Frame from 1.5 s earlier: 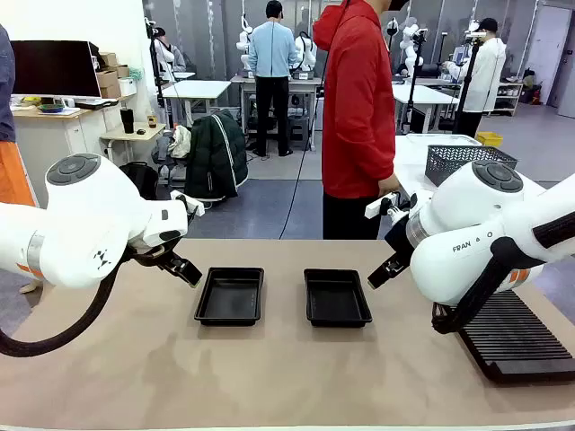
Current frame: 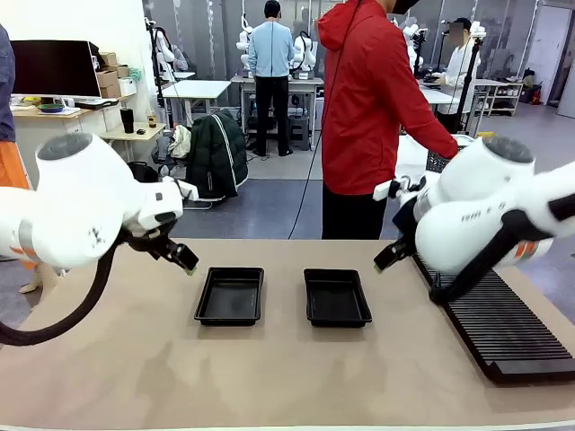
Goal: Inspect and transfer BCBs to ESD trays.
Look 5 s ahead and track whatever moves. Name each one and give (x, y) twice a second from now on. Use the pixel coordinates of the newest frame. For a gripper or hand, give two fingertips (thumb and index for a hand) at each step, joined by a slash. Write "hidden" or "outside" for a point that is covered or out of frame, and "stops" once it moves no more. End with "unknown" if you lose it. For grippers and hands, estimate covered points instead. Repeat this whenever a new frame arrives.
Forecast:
green circuit board: hidden hidden hidden (464, 92) (460, 98) (462, 111) stops
hand on the left: (464, 165)/(469, 170) (472, 131)/(477, 136) (481, 97)/(484, 102) (467, 91)/(470, 97) (452, 97)/(456, 103) (435, 117)/(440, 124) (446, 110)/(449, 117) (452, 111)/(456, 118) (455, 109)/(459, 115) stops
hand on the right: outside outside outside outside (458, 98)/(473, 93) (452, 110)/(472, 102) (450, 107)/(465, 108) (445, 108)/(454, 110) stops
robot's left gripper: (193, 274)/(163, 258) (181, 214)/(146, 212) (170, 154)/(135, 171) (161, 129)/(127, 154) (160, 118)/(123, 145) (160, 117)/(122, 143) (161, 117)/(123, 143) (160, 105)/(121, 132) (162, 97)/(119, 120) (157, 93)/(112, 114) (154, 81)/(107, 97)
robot's right gripper: (405, 256)/(377, 272) (446, 201)/(414, 205) (487, 170)/(452, 160) (515, 154)/(482, 128) (520, 145)/(491, 114) (519, 144)/(490, 113) (520, 141)/(491, 109) (531, 114)/(502, 82) (541, 110)/(512, 78) (557, 106)/(525, 76) (561, 107)/(529, 77)

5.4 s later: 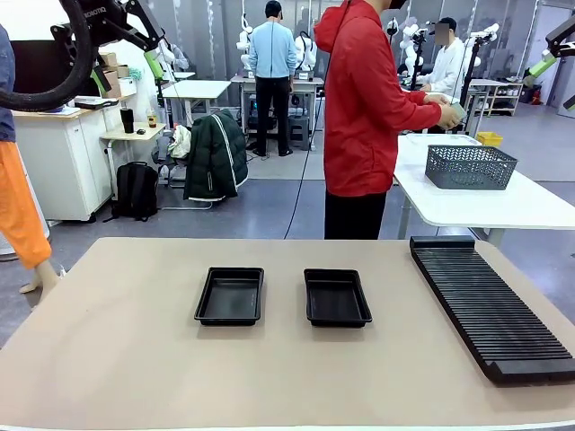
green circuit board: (456, 111) (450, 108) (450, 109) (456, 102) (448, 104) (426, 127) (424, 183) (468, 241) (479, 273) (481, 280) (482, 282)
hand on the left: (454, 109)/(460, 119) (455, 108)/(458, 112) (451, 111)/(456, 115) (453, 103)/(458, 109) (444, 100)/(449, 110) (408, 124)/(413, 139) (352, 197)/(347, 207) (312, 223)/(306, 232) (301, 226)/(296, 234) (298, 225)/(293, 234) (295, 230)/(289, 238)
hand on the right: (440, 103)/(450, 104) outside outside outside outside (421, 119)/(428, 121) (428, 172)/(434, 178) (468, 227)/(475, 234) (478, 258)/(487, 266) (479, 268)/(489, 277) (475, 224)/(489, 228)

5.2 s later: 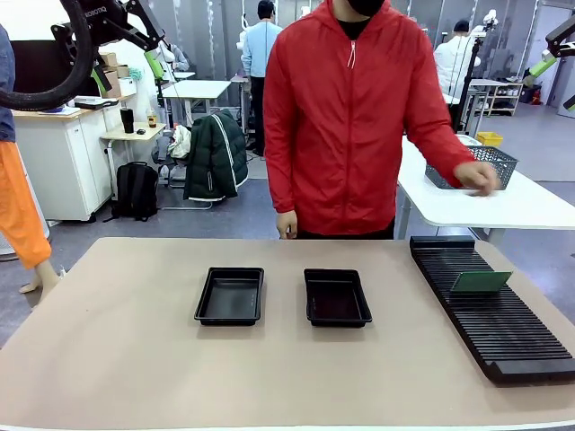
green circuit board: hidden hidden hidden hidden hidden hidden (492, 141) (469, 106) (463, 94) (463, 93) (462, 97)
hand on the left: (294, 233)/(287, 241) (311, 239)/(305, 246) (385, 184)/(381, 193) (460, 128)/(457, 139) (473, 160)/(481, 162) (465, 167)/(473, 171) (490, 142)/(496, 144) (470, 103)/(474, 108) (464, 89)/(468, 97) (462, 86)/(467, 95) (451, 98)/(455, 106)
hand on the right: (473, 192)/(488, 193) (399, 191)/(405, 195) outside outside outside outside outside (445, 89)/(453, 88) (448, 88)/(458, 86) (451, 89)/(463, 84) (451, 96)/(467, 89)
robot's right gripper: (565, 108)/(532, 77) (565, 108)/(532, 77) (563, 107)/(531, 78) (546, 125)/(519, 111) (515, 165)/(499, 168) (505, 202)/(502, 220) (494, 228)/(501, 252) (492, 244)/(504, 271) (487, 257)/(501, 285) (481, 263)/(495, 291) (480, 263)/(494, 291)

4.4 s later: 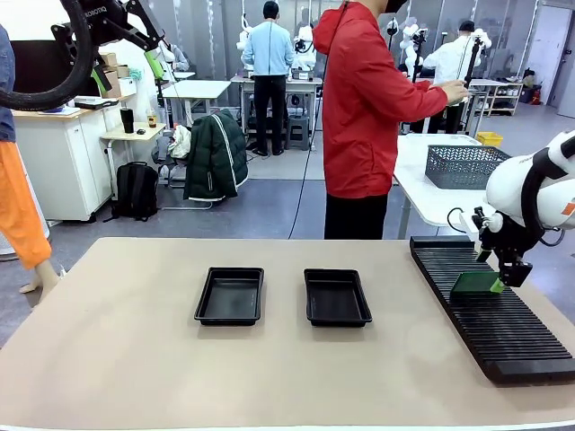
green circuit board: (482, 282) (482, 282) (482, 282) (482, 282) (482, 282) (482, 282) (482, 282) (480, 281) (480, 277) (491, 242) (505, 199)
green circuit board: (463, 92) (462, 96) (462, 101) (461, 105) (460, 107) (458, 109) (458, 110) (459, 112) (459, 111) (458, 107) (456, 102)
hand on the left: (464, 84)/(469, 92) (454, 95)/(458, 103) (443, 107)/(447, 114) (436, 116)/(439, 122) (444, 112)/(448, 118) (452, 108)/(457, 114) (458, 105)/(462, 111) (459, 106)/(464, 112) (458, 107)/(462, 116) (458, 105)/(461, 113) (458, 102)/(461, 108)
hand on the right: (451, 88)/(463, 84) (451, 94)/(466, 88) (452, 101)/(470, 92) (451, 106)/(471, 97) (449, 104)/(465, 99) (446, 103)/(459, 102) (445, 102)/(456, 103) (445, 103)/(455, 105) (444, 103)/(454, 104) outside outside
robot's right gripper: (481, 262)/(495, 290) (480, 263)/(494, 291) (480, 263)/(494, 290) (480, 262)/(491, 285) (482, 268)/(492, 285) (484, 274)/(490, 284) (486, 276)/(489, 282) (488, 279)/(488, 280) (489, 278)/(489, 279) (500, 240)/(500, 240) (514, 198)/(514, 198)

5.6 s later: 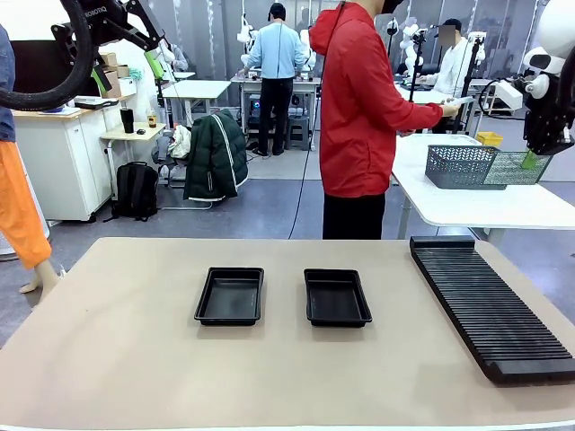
green circuit board: (518, 168) (518, 167) (518, 167) (517, 167) (497, 170) (454, 184) (434, 208) (435, 234) (433, 254) (414, 255) (369, 263)
green circuit board: (459, 101) (460, 100) (458, 102) (447, 106) (436, 114) (432, 144) (443, 188) (462, 234) (477, 271) stops
hand on the left: (457, 104)/(459, 109) (457, 104)/(459, 109) (455, 105)/(457, 110) (447, 102)/(449, 110) (420, 127)/(419, 140) (356, 188)/(350, 199) (317, 218)/(310, 225) (308, 219)/(302, 226) (300, 221)/(295, 228) stops
hand on the right: (404, 134)/(413, 132) (404, 134)/(413, 132) outside (426, 101)/(437, 100) (433, 103)/(443, 108) (436, 133)/(445, 140) (449, 176)/(456, 183) (465, 222)/(470, 230) (477, 258)/(481, 266) (474, 256)/(478, 264) (474, 261)/(480, 270)
robot's right gripper: (525, 166)/(526, 167) (526, 165)/(526, 166) (526, 165)/(526, 166) (526, 165)/(526, 166) (510, 169)/(510, 169) (461, 184)/(461, 184) (414, 203)/(414, 203) (415, 231)/(415, 230) (445, 257)/(444, 257) (437, 259)/(436, 258) (372, 265)/(371, 264)

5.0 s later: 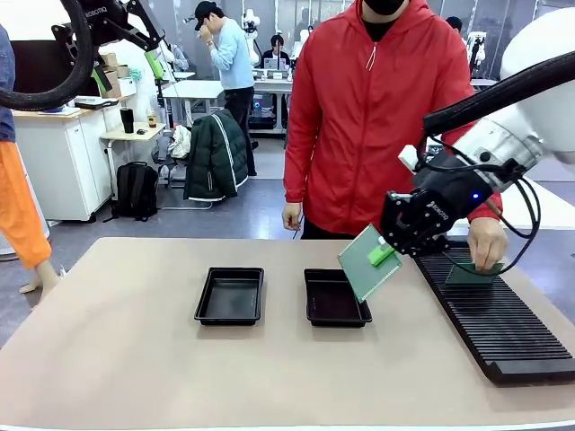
green circuit board: (369, 263) (350, 259) (338, 257) (332, 254) (325, 252) (295, 257) (260, 265) (226, 272) (226, 281) (226, 291) (226, 295)
hand on the left: (296, 224)/(292, 230) (289, 227)/(284, 234) (304, 225)/(299, 232) (334, 216)/(329, 224) (364, 207)/(359, 215) outside outside outside outside outside outside
robot's right gripper: (372, 265)/(371, 264) (343, 261)/(342, 260) (343, 259)/(342, 258) (343, 259)/(342, 258) (331, 253)/(330, 253) (277, 250)/(276, 249) (238, 257)/(237, 256) (228, 269)/(227, 268) (227, 278)/(226, 277) (229, 286)/(228, 285) (229, 289)/(228, 289)

